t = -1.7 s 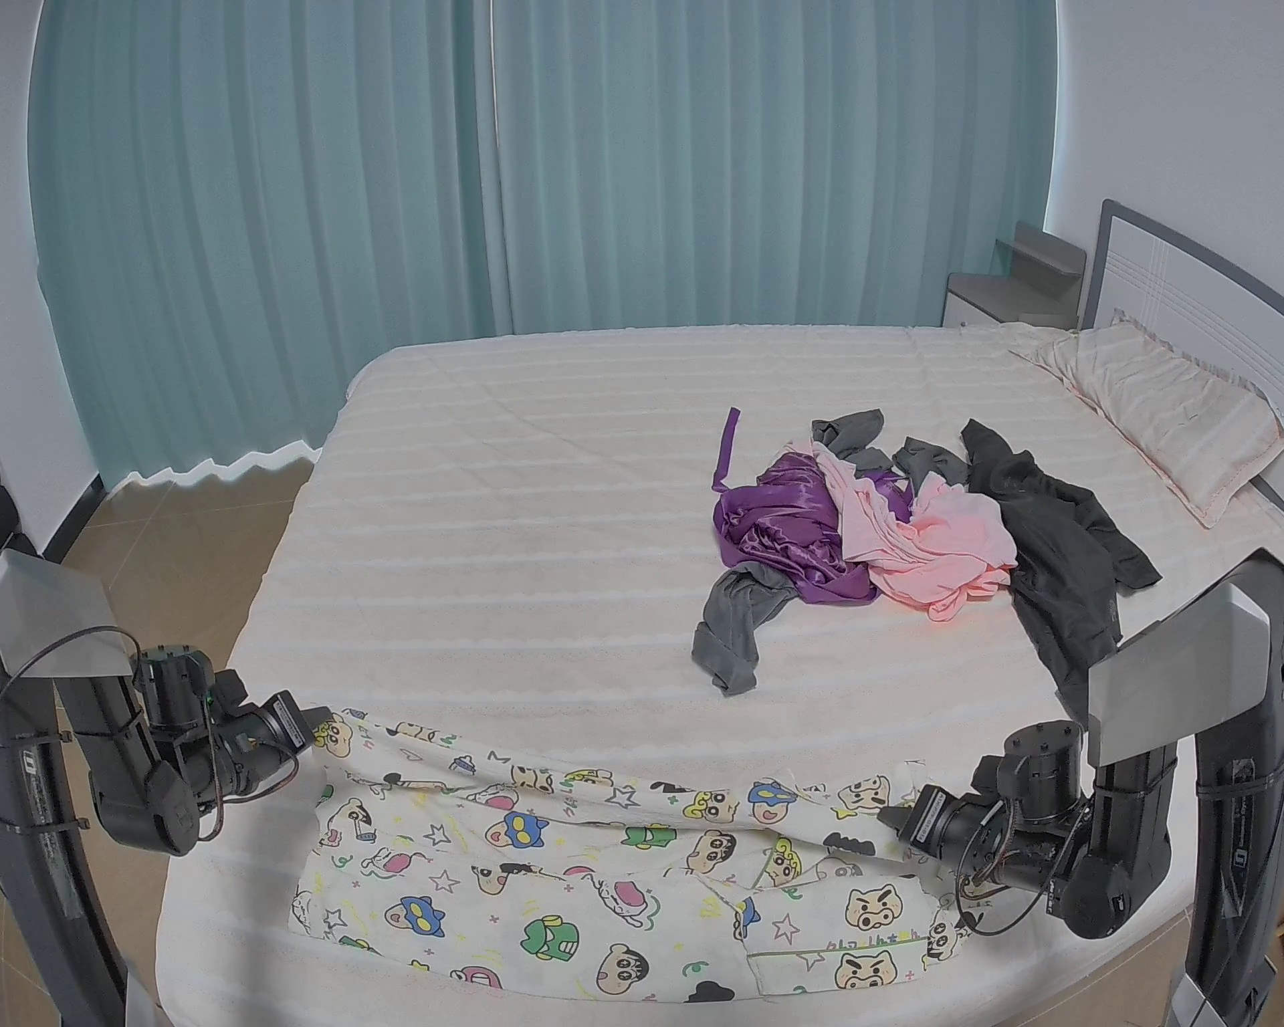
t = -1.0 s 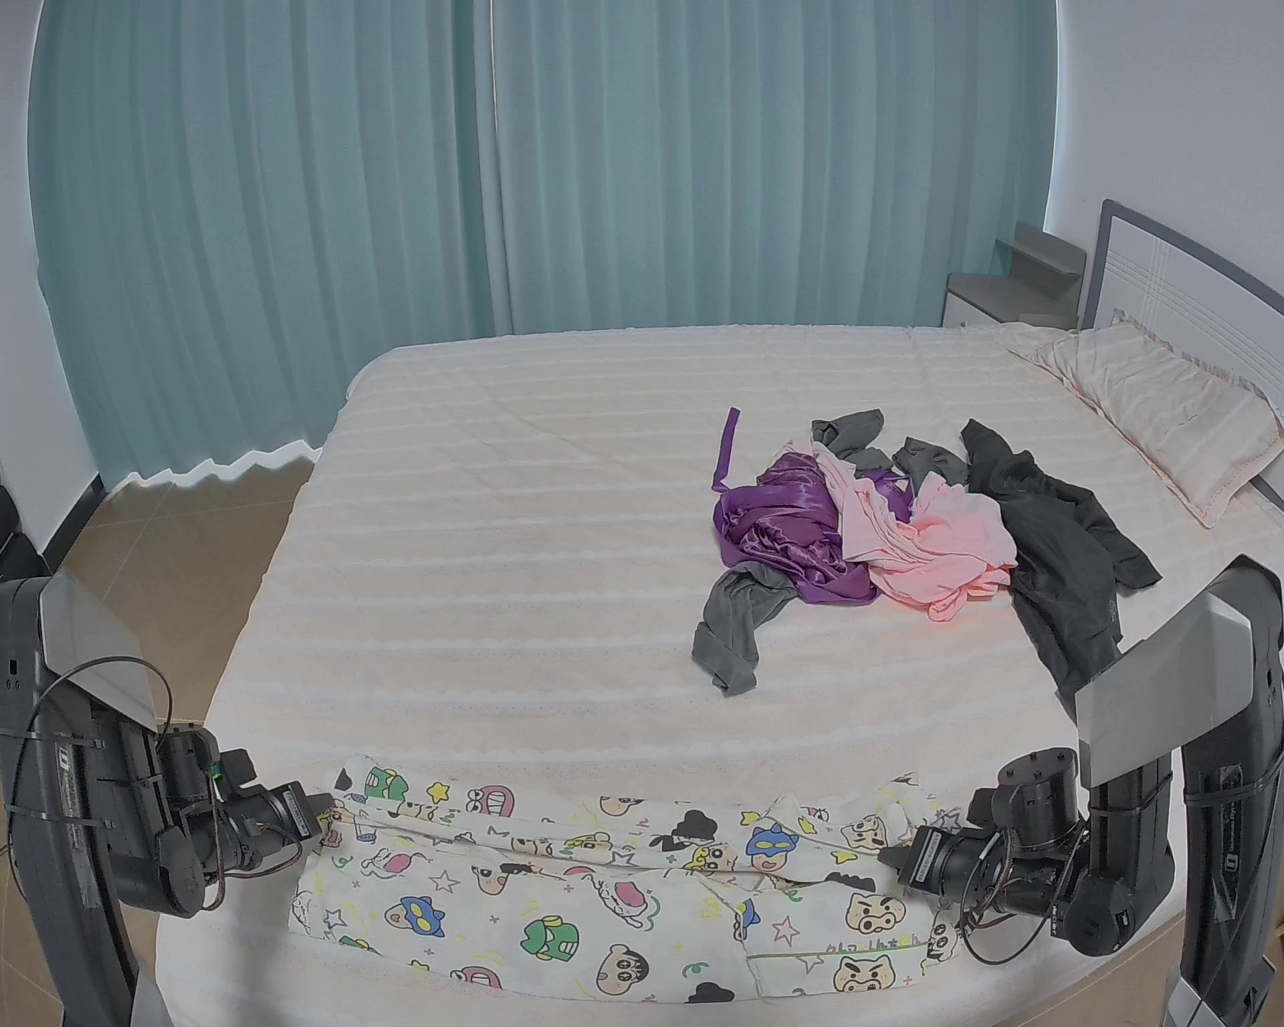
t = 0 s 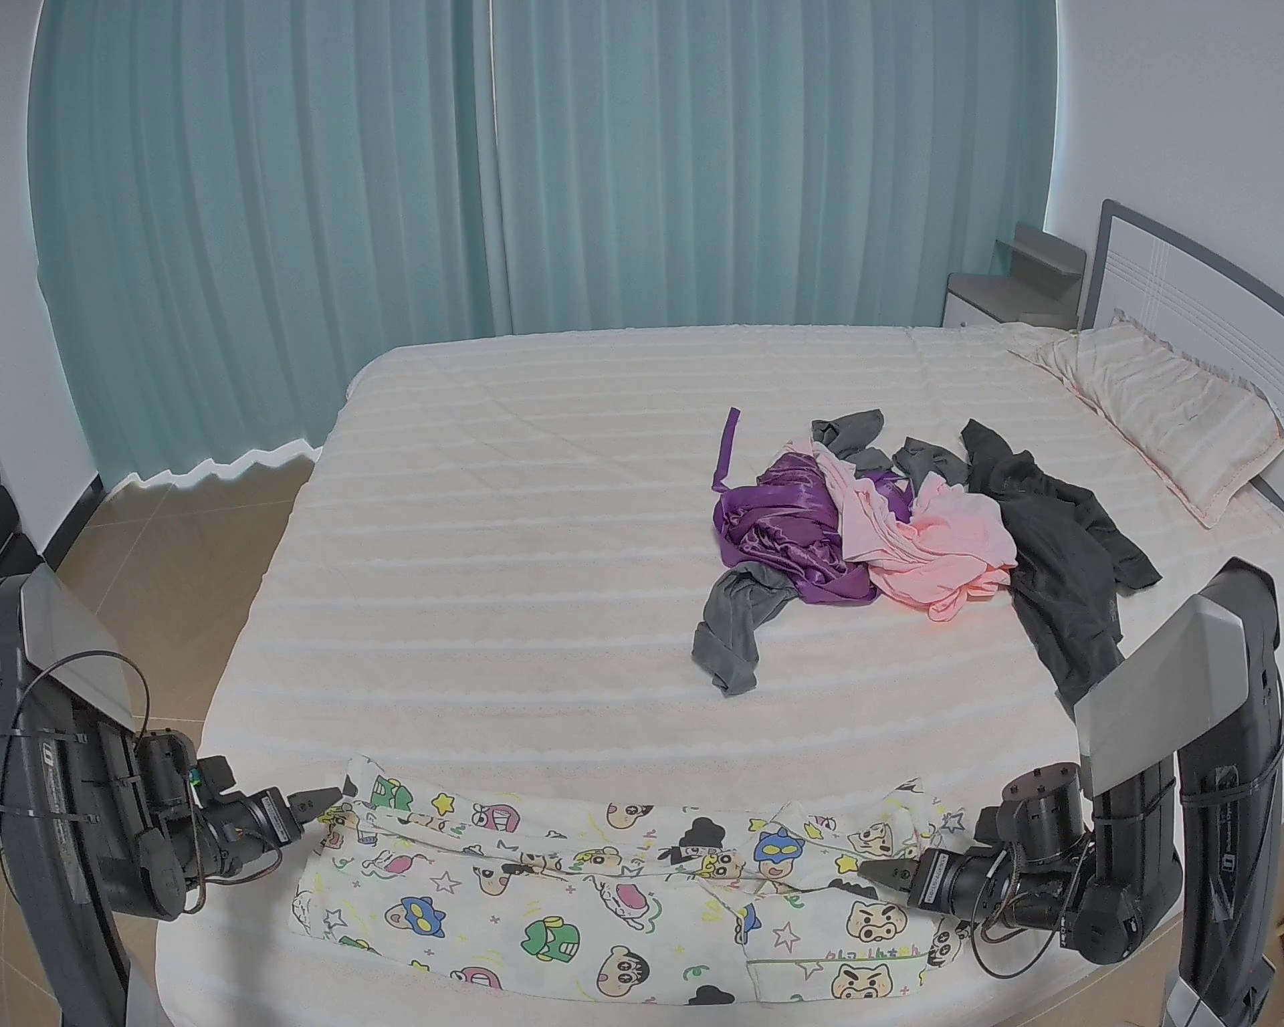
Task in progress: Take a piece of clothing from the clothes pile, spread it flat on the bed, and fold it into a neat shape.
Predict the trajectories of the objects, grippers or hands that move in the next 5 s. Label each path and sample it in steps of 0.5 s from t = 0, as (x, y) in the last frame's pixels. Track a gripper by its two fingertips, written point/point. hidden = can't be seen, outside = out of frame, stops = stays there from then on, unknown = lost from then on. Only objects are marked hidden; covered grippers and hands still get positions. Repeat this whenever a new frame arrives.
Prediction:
robot's left gripper: (282, 816)/(338, 794) (273, 770)/(320, 735) (301, 781)/(348, 739) (307, 811)/(355, 769) (301, 805)/(356, 773) (307, 818)/(372, 784) (333, 760)/(402, 715) (356, 814)/(427, 771) (367, 824)/(442, 789) (366, 831)/(441, 796) (353, 822)/(429, 786)
robot's right gripper: (868, 869)/(927, 884) (883, 832)/(949, 854) (869, 844)/(906, 858) (911, 860)/(914, 861) (896, 837)/(963, 855) (939, 787)/(1003, 811) (940, 784)/(1003, 807) (930, 790)/(995, 812) (923, 802)/(989, 821) stops

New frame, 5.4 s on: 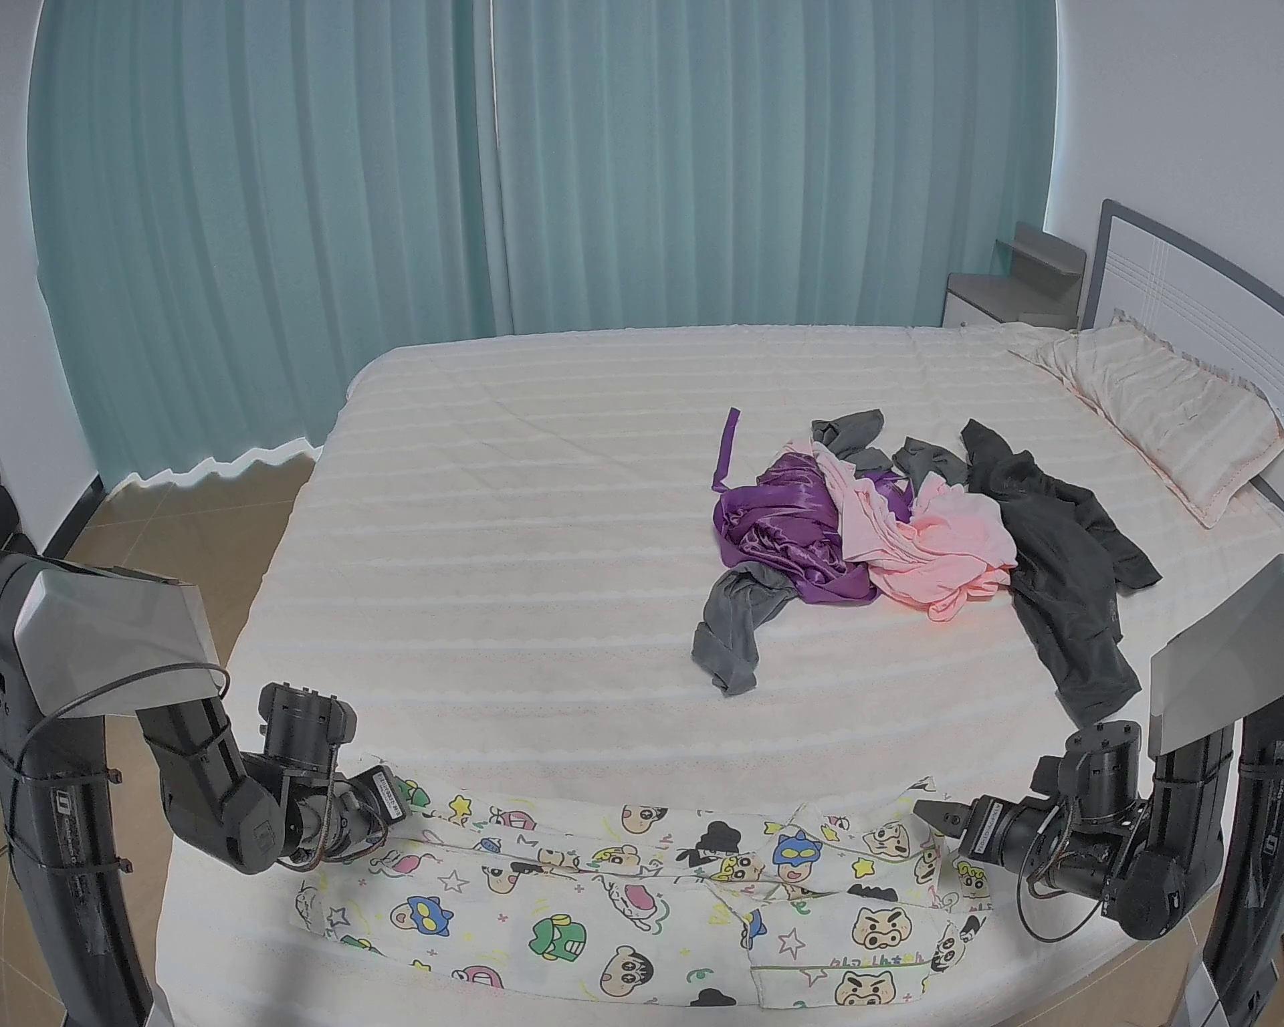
robot's left gripper: (386, 808)/(390, 806) (355, 771)/(359, 770) (319, 771)/(387, 760) (331, 790)/(399, 788) (367, 799)/(370, 799) (336, 799)/(339, 799) (323, 831)/(327, 831) (287, 842)/(350, 834) (295, 820)/(360, 794) (313, 839)/(388, 832) (321, 852)/(400, 851)

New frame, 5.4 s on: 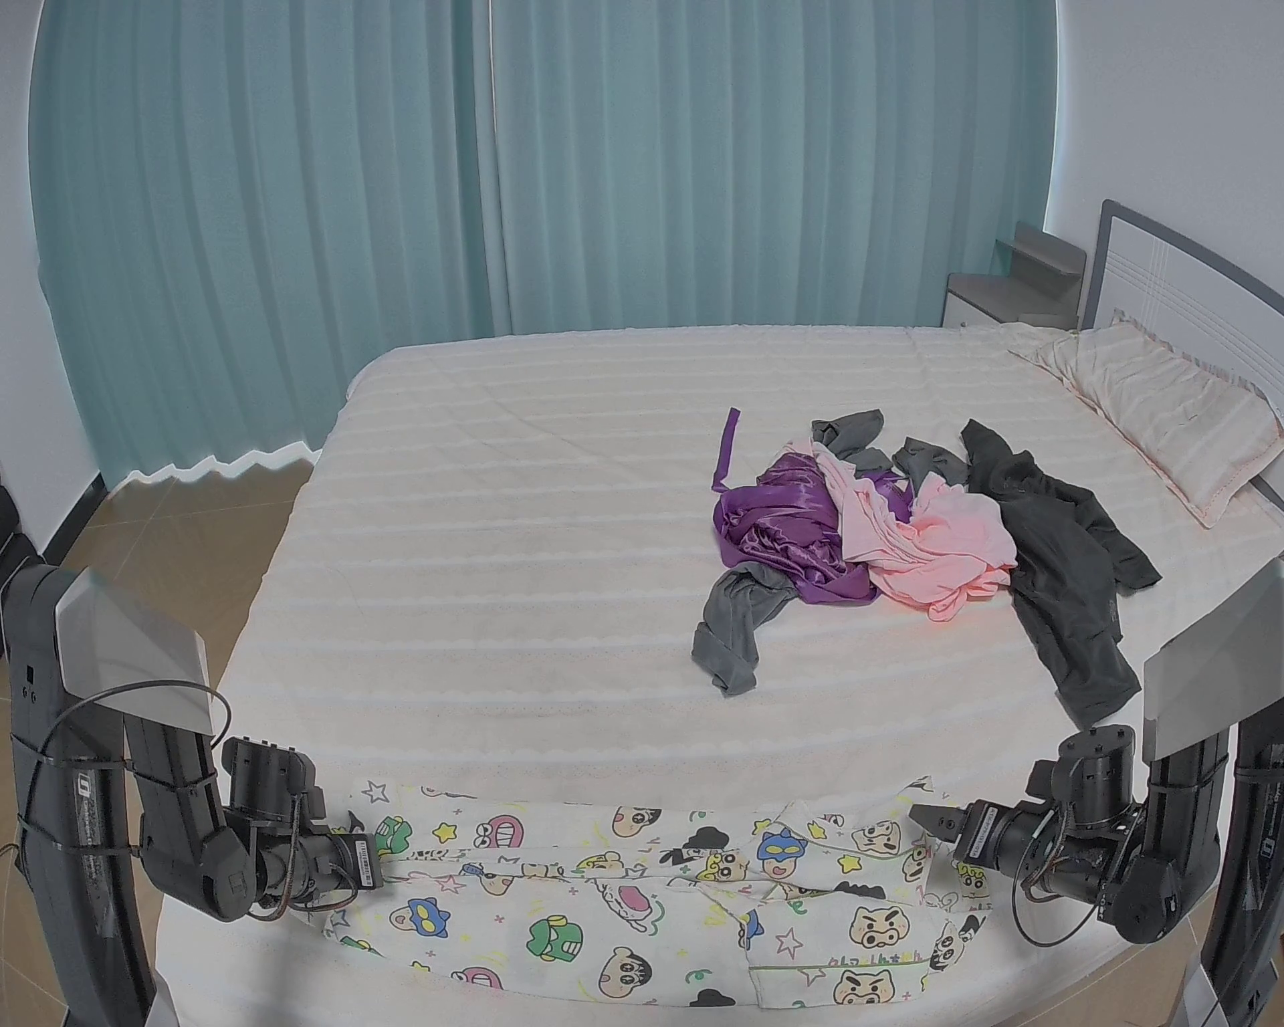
white cartoon-print shirt: (634, 897) (585, 887) (535, 877) (484, 863) (432, 846) (466, 850) (494, 858) (514, 864) stops
robot's left gripper: (364, 857)/(369, 857) (338, 823)/(343, 822) (260, 776)/(264, 774) (146, 707)/(150, 704) (178, 682)/(183, 680) (373, 735)/(379, 733) (559, 797)/(566, 796) (540, 831)/(635, 816) (526, 793)/(638, 759) (435, 815)/(520, 755) (423, 863)/(494, 794)
robot's right gripper: (916, 809)/(984, 828) (925, 798)/(991, 819) (928, 792)/(994, 813) (931, 789)/(996, 811) (932, 784)/(997, 806) (932, 778)/(997, 800) (929, 779)/(994, 801) (925, 783)/(992, 804) (920, 791)/(987, 810) (906, 799)/(973, 820) (887, 813)/(954, 834)

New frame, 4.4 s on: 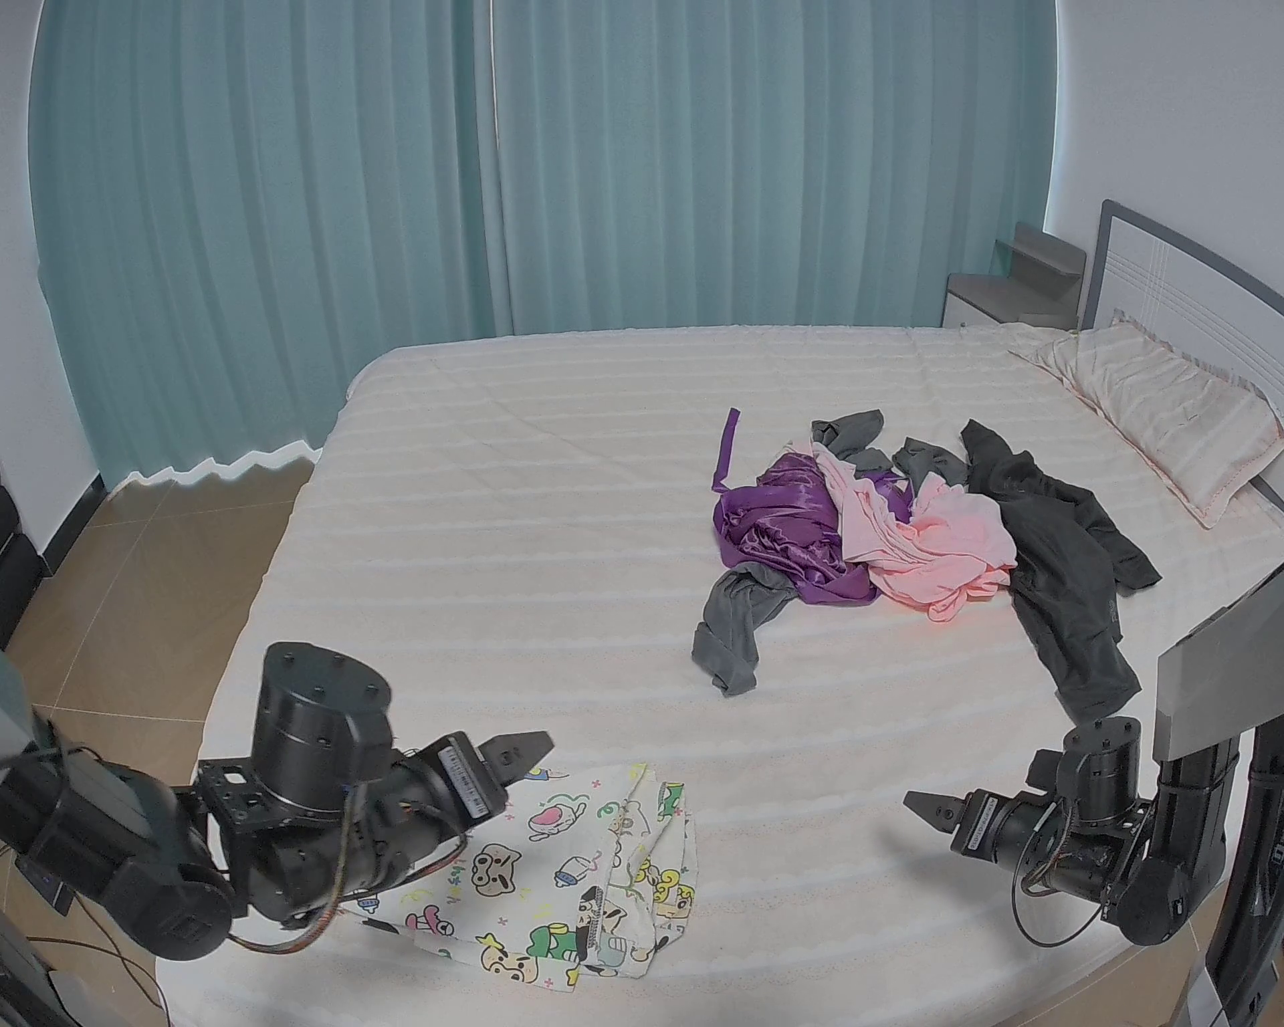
white cartoon-print shirt: (522, 867) (522, 867) (522, 867) (529, 856) (536, 845) (544, 834) (552, 839) (560, 844) (570, 849) (580, 854) (586, 857)
robot's left gripper: (452, 794)/(548, 742) (419, 857)/(493, 789) (422, 858)/(485, 782) (429, 866)/(492, 789) (427, 847)/(484, 766) (400, 812)/(444, 726) (403, 821)/(448, 738) (403, 825)/(448, 743) (402, 828)/(447, 745) stops
robot's right gripper: (911, 796)/(978, 817) (888, 812)/(955, 832) (866, 816)/(935, 835) (849, 809)/(921, 825) (789, 786)/(870, 797) (689, 792)/(783, 792) (660, 869)/(759, 843) (635, 881)/(732, 836) (645, 891)/(737, 846) (657, 892)/(749, 847) (731, 921)/(820, 870)

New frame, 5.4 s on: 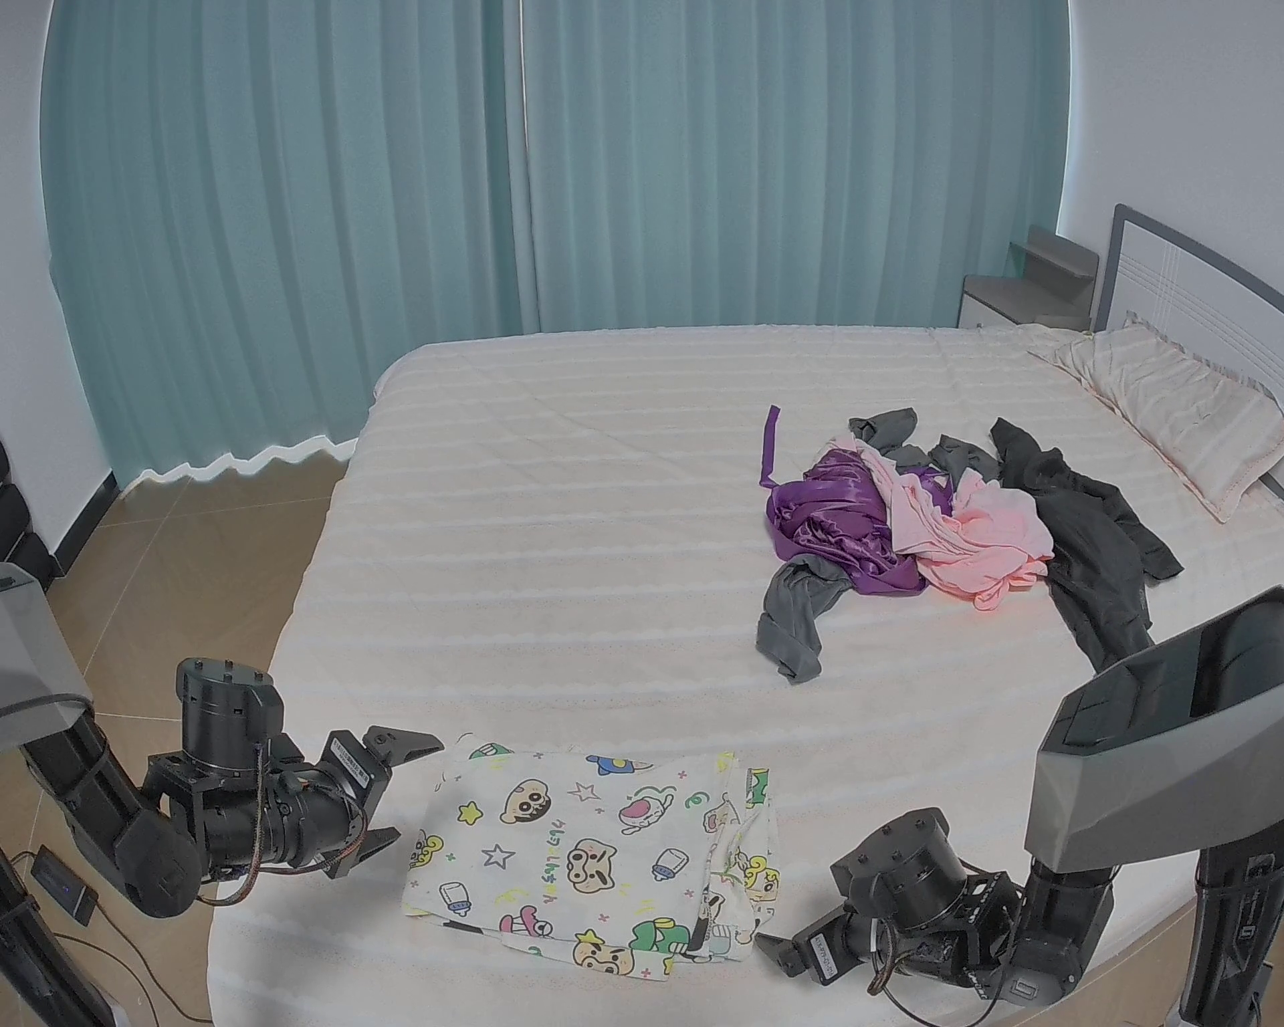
robot's left gripper: (397, 830)/(438, 746) (398, 829)/(438, 746) (398, 829)/(438, 745) (398, 830)/(439, 746) (398, 829)/(438, 745) (397, 828)/(438, 745) (395, 826)/(436, 743) (397, 820)/(443, 742) (386, 821)/(457, 780) (415, 844)/(494, 821) (483, 839)/(518, 832)
robot's right gripper: (764, 930)/(852, 877) (693, 924)/(786, 876) (722, 965)/(810, 908) (700, 955)/(789, 898) (711, 937)/(802, 888) (754, 935)/(845, 883) (778, 935)/(866, 875) (736, 880)/(831, 851) (704, 861)/(794, 849) (679, 858)/(768, 856) (689, 863)/(725, 863)

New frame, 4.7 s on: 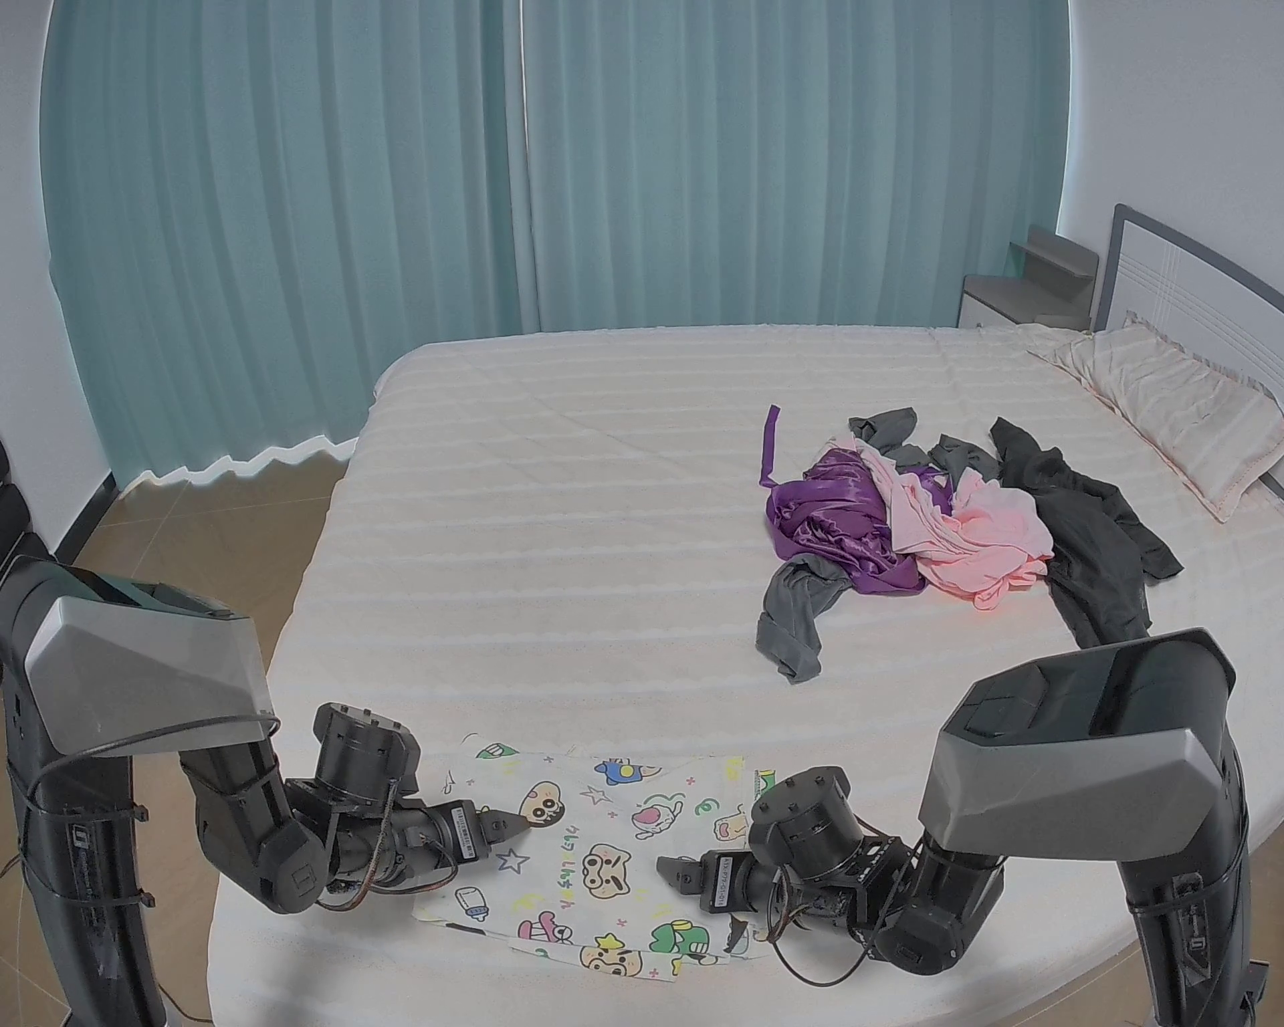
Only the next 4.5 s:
white cartoon-print shirt: (598, 858) (598, 857) (602, 853) (608, 848) (613, 845) (618, 845) (624, 845) (620, 851) (611, 862) (606, 869)
robot's left gripper: (439, 841)/(521, 822) (501, 842)/(507, 841) (501, 817)/(507, 814) (503, 809)/(509, 806) (510, 816)/(517, 812) (517, 817)/(524, 814) (519, 818)/(525, 815) (516, 827)/(523, 823) (447, 867)/(522, 821) (405, 830)/(454, 765)
robot's right gripper: (666, 859)/(756, 857) (700, 860)/(707, 860) (708, 846)/(715, 846) (711, 834)/(717, 835) (721, 827)/(727, 828) (725, 824)/(732, 824) (732, 823)/(738, 824) (738, 824)/(745, 825) (744, 860)/(835, 859) (725, 897)/(818, 883)

